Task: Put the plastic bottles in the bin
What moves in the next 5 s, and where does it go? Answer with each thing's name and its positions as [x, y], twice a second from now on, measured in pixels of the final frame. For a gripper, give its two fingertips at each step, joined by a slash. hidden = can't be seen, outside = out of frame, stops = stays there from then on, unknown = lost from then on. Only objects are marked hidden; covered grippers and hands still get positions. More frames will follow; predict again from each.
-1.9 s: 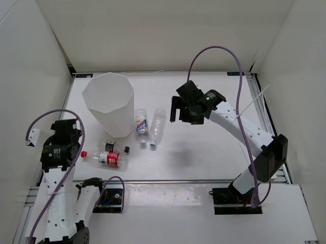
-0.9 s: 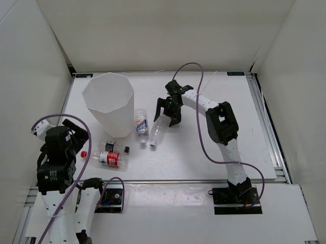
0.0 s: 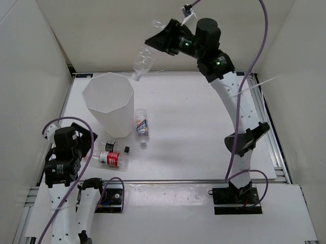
bottle with blue and orange label: [142, 127] [142, 127] [142, 127] [142, 127] [142, 127] [137, 127] [134, 130] [134, 131] [134, 131] [134, 132] [149, 133]
white octagonal bin: [110, 104] [110, 104] [110, 104] [110, 104] [110, 104] [105, 103] [102, 103] stops
robot's left gripper: [82, 149]/[93, 133] [82, 143]/[95, 129] [83, 150]/[96, 136] [89, 158]/[101, 143] [89, 161]/[101, 146] [89, 164]/[102, 149] [92, 168]/[104, 153] stops
robot's right gripper: [146, 42]/[152, 44] [107, 73]/[124, 67] [170, 73]/[185, 79] [150, 118]/[162, 126] [138, 119]/[150, 126] [140, 120]/[145, 124] [152, 122]/[162, 129] [136, 120]/[148, 125] [130, 125]/[143, 128] [127, 129]/[140, 130] [140, 130]/[151, 131]

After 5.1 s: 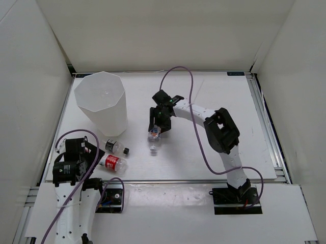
bottle with blue and orange label: [155, 134] [144, 90] hidden hidden hidden hidden hidden hidden hidden hidden hidden
bottle with red label and cap: [107, 161] [107, 161] [107, 160] [107, 160] [106, 160] [65, 113] [90, 85] [109, 96] [113, 108] stops
small bottle with black label and cap: [114, 147] [114, 147] [114, 147] [114, 147] [114, 147] [114, 147] [114, 147] [114, 147] [113, 148] [109, 148] [99, 125]
robot's left gripper: [92, 170]/[102, 154] [91, 165]/[100, 149] [93, 166]/[104, 150] [99, 168]/[108, 152] [108, 166]/[111, 157] [79, 126]/[82, 116] [78, 92]/[89, 77] [75, 129]/[81, 113] [107, 152]/[111, 136] [113, 157]/[116, 144] [94, 126]/[97, 116]
robot's right gripper: [150, 131]/[161, 132] [144, 95]/[155, 97] [100, 72]/[111, 71] [120, 58]/[139, 54] [149, 89]/[168, 84] [151, 99]/[170, 94] [147, 102]/[165, 97] [153, 102]/[171, 97] [155, 106]/[172, 101] [165, 109]/[183, 103] [166, 110]/[184, 105]

